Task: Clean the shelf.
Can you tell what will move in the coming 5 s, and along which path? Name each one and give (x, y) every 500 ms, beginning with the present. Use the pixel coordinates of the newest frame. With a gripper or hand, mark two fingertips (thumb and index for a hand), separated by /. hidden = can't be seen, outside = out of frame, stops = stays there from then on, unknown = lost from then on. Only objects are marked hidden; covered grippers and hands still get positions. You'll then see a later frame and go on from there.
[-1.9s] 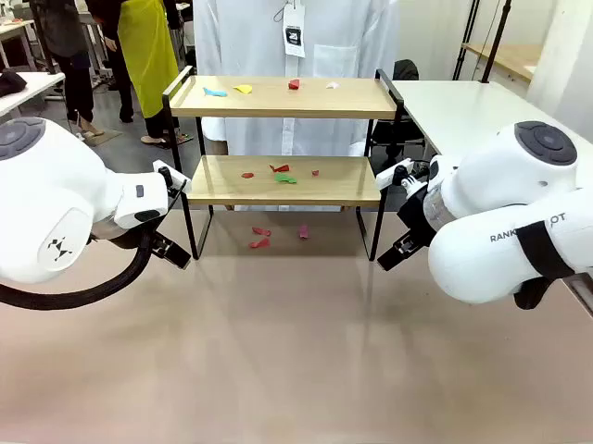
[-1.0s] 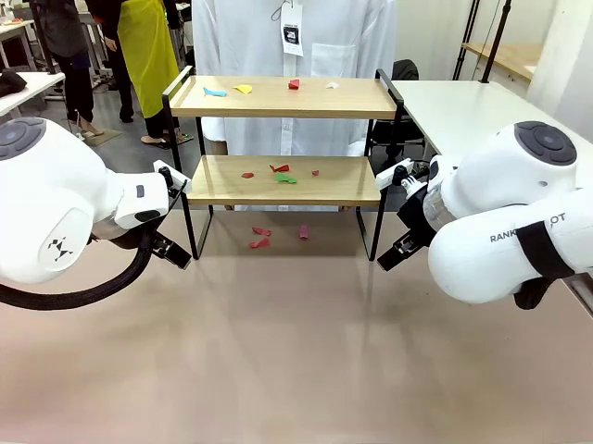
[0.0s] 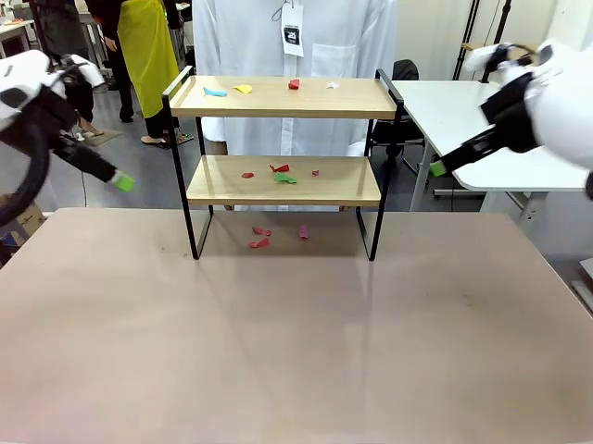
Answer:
robot's left gripper: (126, 187)/(107, 172) (102, 193)/(93, 175) (97, 192)/(89, 172) (95, 179)/(90, 163) (87, 166)/(88, 149) (83, 164)/(90, 147) (85, 166)/(92, 149) (83, 160)/(93, 142) (80, 151)/(90, 132) stops
robot's right gripper: (472, 153)/(439, 168) (518, 159)/(498, 179) (512, 153)/(491, 173) (536, 148)/(523, 164) (523, 149)/(520, 168) (513, 164)/(513, 181) (508, 167)/(508, 183) (511, 161)/(513, 175) stops

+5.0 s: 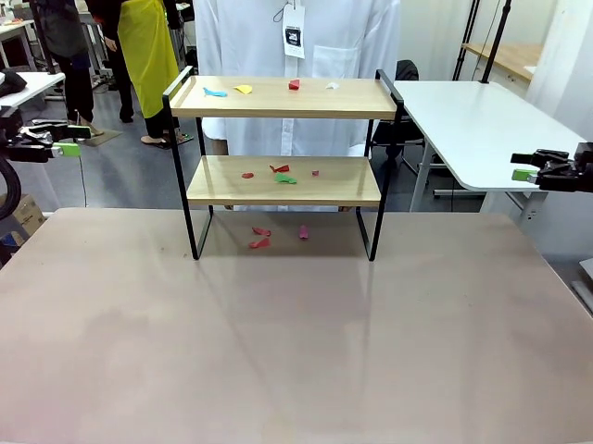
turquoise microfiber duster: hidden (203, 150) (154, 119) (155, 119) (156, 119) (155, 112) (152, 112) (150, 112) stops
hand on the left: (232, 189)/(230, 206) (190, 161)/(195, 176) (138, 121)/(135, 139) (140, 121)/(137, 139) (141, 121)/(138, 139) (141, 119)/(138, 138) (136, 120)/(133, 138) (133, 121)/(130, 138) (131, 121)/(128, 138) stops
robot's left gripper: (80, 151)/(90, 133) (80, 151)/(90, 133) (80, 151)/(90, 133) (80, 151)/(90, 133) (80, 151)/(90, 133) (65, 122)/(68, 107) (54, 93)/(42, 82) (92, 109)/(63, 105) (96, 114)/(64, 112) (121, 121)/(83, 111) (130, 147)/(88, 136)

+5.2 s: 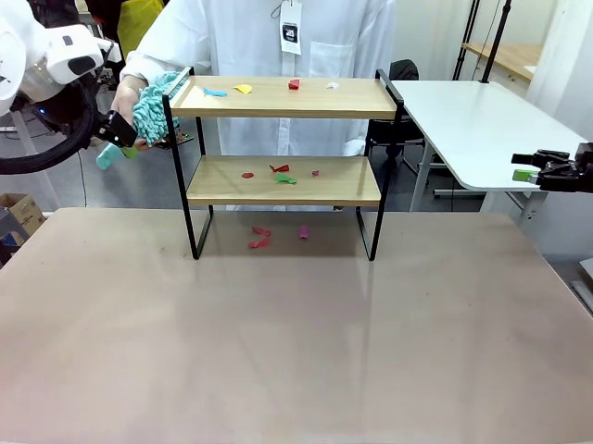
turquoise microfiber duster: (146, 115) (145, 115) (144, 115) (143, 115) (143, 115) (144, 116) (138, 119) (75, 151) (57, 193) (51, 230) (53, 233)
hand on the left: (128, 125)/(124, 141) (125, 125)/(122, 141) (125, 124)/(122, 141) (125, 123)/(122, 141) (174, 152)/(173, 171) (224, 182)/(223, 201) (228, 189)/(226, 207) (229, 189)/(227, 207) (229, 189)/(227, 207) (237, 182)/(235, 199) (278, 147)/(271, 156)
robot's left gripper: (131, 153)/(90, 144) (127, 158)/(103, 153) (124, 159)/(107, 155) (116, 155)/(110, 154) (115, 152)/(109, 152) (117, 154)/(111, 154) (109, 156)/(103, 154) outside outside outside outside

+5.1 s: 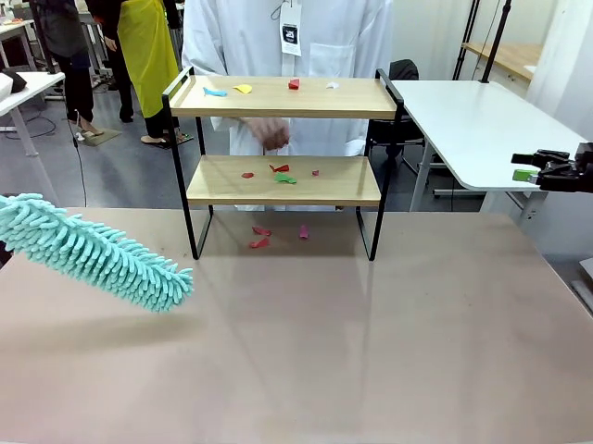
turquoise microfiber duster: (53, 234) (53, 234) (53, 234) (67, 234) (90, 235) (139, 236) (193, 240) (228, 244) (258, 228) (284, 197) (308, 185)
hand on the left: (286, 141)/(278, 148) (297, 146)/(291, 155) (308, 151)/(303, 162) (313, 153)/(309, 165) (313, 153)/(309, 165) (310, 142)/(309, 152) (268, 161)/(269, 175) (238, 185)/(236, 203) (235, 189)/(232, 206) (235, 189)/(232, 206) outside
robot's left gripper: outside outside outside outside outside (9, 216)/(13, 209) (89, 241)/(90, 235) (100, 247)/(101, 241) (192, 246)/(188, 241) (217, 230)/(212, 227) (255, 227)/(249, 225)

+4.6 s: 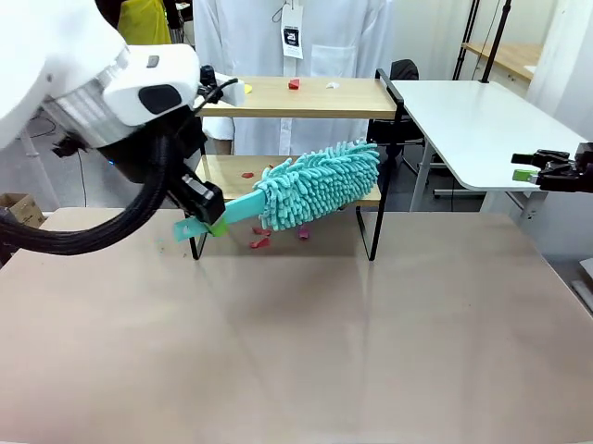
turquoise microfiber duster: (289, 191) (312, 184) (323, 183) (331, 185) (325, 183) (297, 177) (263, 170) (221, 164) (191, 161) (211, 173) (230, 185)
green paper scrap: hidden (284, 179) hidden hidden hidden hidden hidden hidden (152, 244) stops
twisted red paper scrap: (280, 168) (280, 168) hidden hidden hidden hidden hidden hidden (205, 227) stops
small red paper scrap: (247, 175) (247, 175) hidden hidden hidden hidden hidden hidden (194, 235) stops
robot's left gripper: (225, 229)/(219, 226) (262, 227)/(256, 225) (299, 223)/(293, 222) (303, 229)/(297, 229) (297, 229)/(291, 228) (278, 222)/(271, 221) (237, 218)/(230, 218) (181, 220)/(174, 219) (164, 203)/(156, 201) (178, 208)/(170, 206) (176, 220)/(170, 218)

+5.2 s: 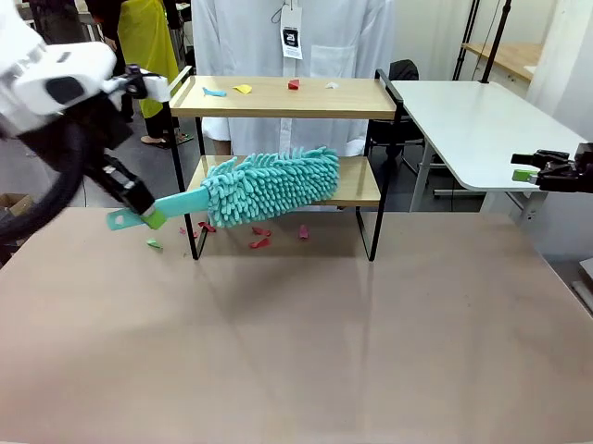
turquoise microfiber duster: (238, 190) (182, 212) (126, 235) (69, 258) (70, 258) (71, 258) (71, 258) (71, 258) (71, 258) (72, 258) (130, 185)
hand on the left: (234, 189)/(232, 206) (234, 189)/(232, 207) (234, 189)/(232, 207) (233, 190)/(232, 207) (233, 189)/(232, 207) (233, 189)/(232, 207) (235, 188)/(233, 206) (244, 186)/(240, 202) (250, 184)/(246, 200) (249, 182)/(246, 199) (239, 179)/(235, 195)
hand on the right: (339, 191)/(338, 208) (339, 190)/(338, 208) (339, 190)/(338, 208) (338, 190)/(337, 207) (334, 142)/(332, 149) (328, 81)/(324, 77) (320, 60)/(315, 65) (314, 70)/(310, 79) (310, 71)/(309, 82) stops
robot's left gripper: (160, 222)/(156, 220) (73, 227)/(72, 225) outside outside outside outside outside outside outside outside outside

